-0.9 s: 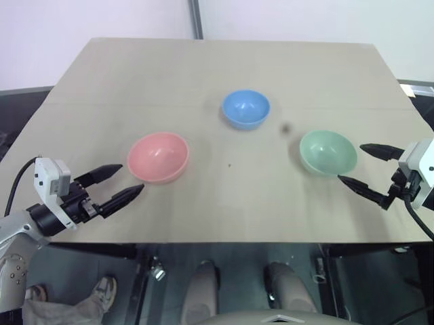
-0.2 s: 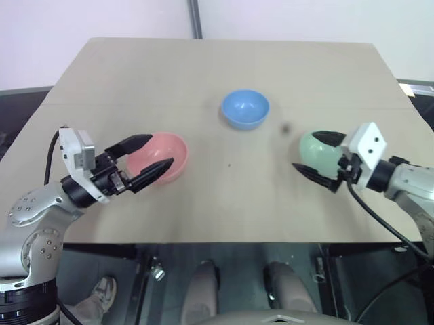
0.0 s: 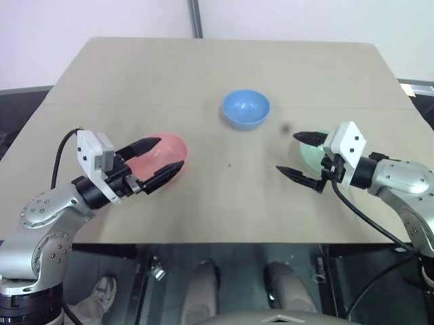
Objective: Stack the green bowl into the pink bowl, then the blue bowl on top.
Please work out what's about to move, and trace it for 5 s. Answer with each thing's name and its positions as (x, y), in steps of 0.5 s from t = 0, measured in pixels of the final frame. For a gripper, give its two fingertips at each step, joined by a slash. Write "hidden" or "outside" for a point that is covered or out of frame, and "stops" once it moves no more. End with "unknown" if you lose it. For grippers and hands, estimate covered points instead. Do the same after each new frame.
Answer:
pink bowl: (158, 158) (158, 158) (158, 158) (171, 154) (217, 157) (223, 157) (223, 157) (223, 158) (220, 160) stops
green bowl: (328, 154) (328, 154) (328, 154) (328, 154) (328, 154) (328, 153) (317, 146) (263, 132) (230, 149) (221, 152) (219, 154)
left gripper: (161, 139)/(184, 162) (152, 160)/(177, 183) (156, 169)/(178, 194) (177, 177)/(182, 183) (218, 172)/(224, 182) (208, 140)/(218, 165) (177, 142)/(194, 163) (160, 150)/(179, 169) (151, 153)/(171, 170) (140, 147)/(163, 162) (131, 154)/(153, 172)
right gripper: (293, 135)/(276, 167) (294, 151)/(287, 189) (296, 153)/(288, 192) (301, 152)/(292, 190) (307, 151)/(294, 187) (309, 144)/(293, 171) (300, 155)/(292, 163) (256, 147)/(247, 158) (226, 145)/(220, 171) (241, 106)/(235, 132) (248, 104)/(245, 129)

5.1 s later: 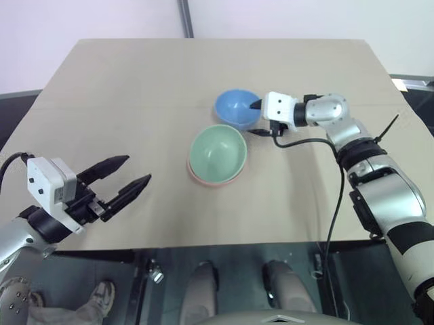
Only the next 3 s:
blue bowl: (238, 110) (240, 107) (252, 91) (229, 93) (230, 127) (223, 149) (221, 154)
left gripper: (130, 156)/(151, 175) (132, 161)/(152, 181) (135, 152)/(155, 172) (150, 143)/(167, 161) (153, 145)/(170, 164) (152, 147)/(169, 164) (143, 142)/(167, 165)
right gripper: (249, 106)/(246, 131) (247, 109)/(245, 129) (255, 114)/(253, 118) (241, 125)/(241, 131) (241, 152)/(241, 158) (229, 142)/(235, 167) (296, 145)/(288, 176)

